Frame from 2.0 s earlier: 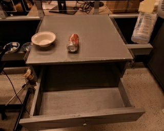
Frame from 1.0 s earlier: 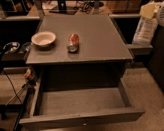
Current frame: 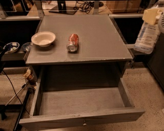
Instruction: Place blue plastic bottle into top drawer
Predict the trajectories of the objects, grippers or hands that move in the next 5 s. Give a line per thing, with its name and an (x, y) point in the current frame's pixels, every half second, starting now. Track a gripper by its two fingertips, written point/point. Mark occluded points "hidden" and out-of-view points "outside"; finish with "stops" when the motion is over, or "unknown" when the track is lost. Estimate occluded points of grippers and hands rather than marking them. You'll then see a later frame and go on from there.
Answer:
clear plastic bottle with blue label: (150, 29) (146, 34) (143, 37) (139, 40) (136, 43) (134, 49) (132, 50) (126, 54) (115, 63) (112, 64) (103, 65)
robot gripper: (143, 15)/(145, 13) (139, 20)/(141, 18) (135, 24)/(137, 21) (132, 27)/(134, 24) (129, 29)/(130, 27) (126, 34)/(128, 30) (124, 34)/(126, 30) (119, 39)/(121, 35) (107, 49)/(108, 45) (104, 50)/(105, 46) (94, 53)/(96, 49)

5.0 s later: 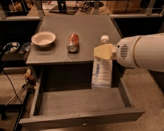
clear plastic bottle with blue label: (103, 65) (96, 69) (89, 75) (84, 80) (85, 81) (84, 84) (81, 87) (81, 91) (83, 91) stops
robot gripper: (94, 53)/(96, 49) (87, 57)/(89, 53) (81, 63)/(82, 59) (76, 69)/(78, 65) (77, 70)/(78, 66) (76, 73)/(78, 69) (74, 76)/(76, 73) (74, 80)/(76, 76) (76, 81)/(78, 77) (78, 81)/(79, 77) (77, 82)/(79, 78)

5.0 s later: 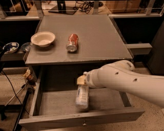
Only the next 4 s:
clear plastic bottle with blue label: (83, 92) (82, 91) (81, 90) (80, 90) (80, 91) (79, 91) (77, 93) (76, 95) (76, 95)
robot gripper: (77, 82)/(79, 78) (76, 81)/(78, 77) (76, 80)/(77, 76) (74, 81)/(76, 77) (74, 82)/(75, 78) (73, 83)/(75, 79) (72, 84)/(73, 80) (70, 87)/(72, 83) (70, 87)/(72, 83)

